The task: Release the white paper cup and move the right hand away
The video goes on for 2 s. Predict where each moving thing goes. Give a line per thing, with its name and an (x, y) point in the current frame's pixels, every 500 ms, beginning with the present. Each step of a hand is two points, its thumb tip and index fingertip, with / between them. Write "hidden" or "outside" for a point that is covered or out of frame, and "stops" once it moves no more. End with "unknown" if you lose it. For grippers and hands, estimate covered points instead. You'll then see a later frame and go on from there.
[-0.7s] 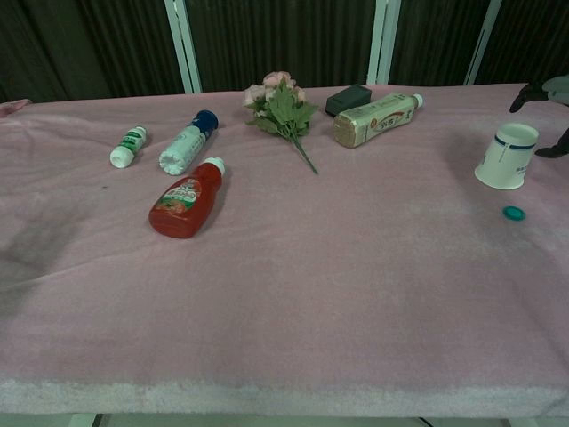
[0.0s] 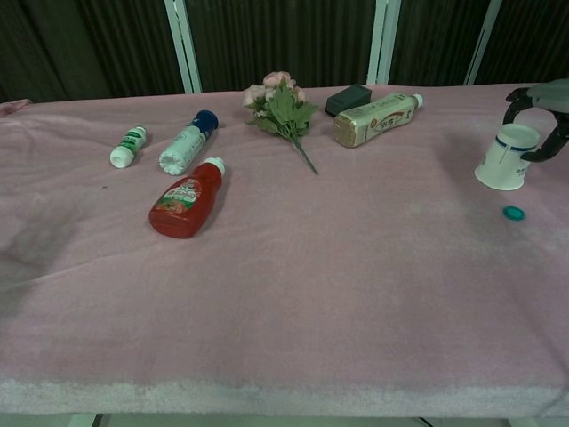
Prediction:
white paper cup: (507, 157) (503, 151) (527, 182) (524, 193) (524, 193)
five-fingered robot hand: (522, 157)/(504, 125) (519, 149)/(500, 119) (550, 182)/(517, 146) (554, 201)/(501, 133) outside

